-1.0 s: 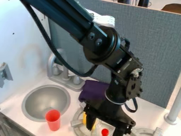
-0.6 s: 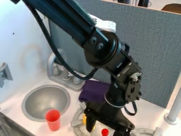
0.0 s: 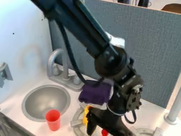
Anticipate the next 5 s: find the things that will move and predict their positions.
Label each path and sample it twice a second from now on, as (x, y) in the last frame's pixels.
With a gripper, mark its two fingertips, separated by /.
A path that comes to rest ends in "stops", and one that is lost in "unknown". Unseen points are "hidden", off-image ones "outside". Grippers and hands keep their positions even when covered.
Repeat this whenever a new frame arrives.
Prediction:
small red bottle: (105, 133) (105, 133) (105, 133) (110, 132) (147, 128) (161, 129) (159, 131) (157, 131) (154, 131) stops
black robot gripper: (90, 135)/(115, 135) (93, 135)/(113, 135) (96, 135)/(111, 135) (102, 134)/(114, 135) (141, 127)/(153, 133) (155, 128)/(167, 135) (152, 131)/(165, 135) (148, 131)/(164, 135) (143, 130)/(163, 135) (136, 128)/(159, 135) (121, 119)/(146, 131)

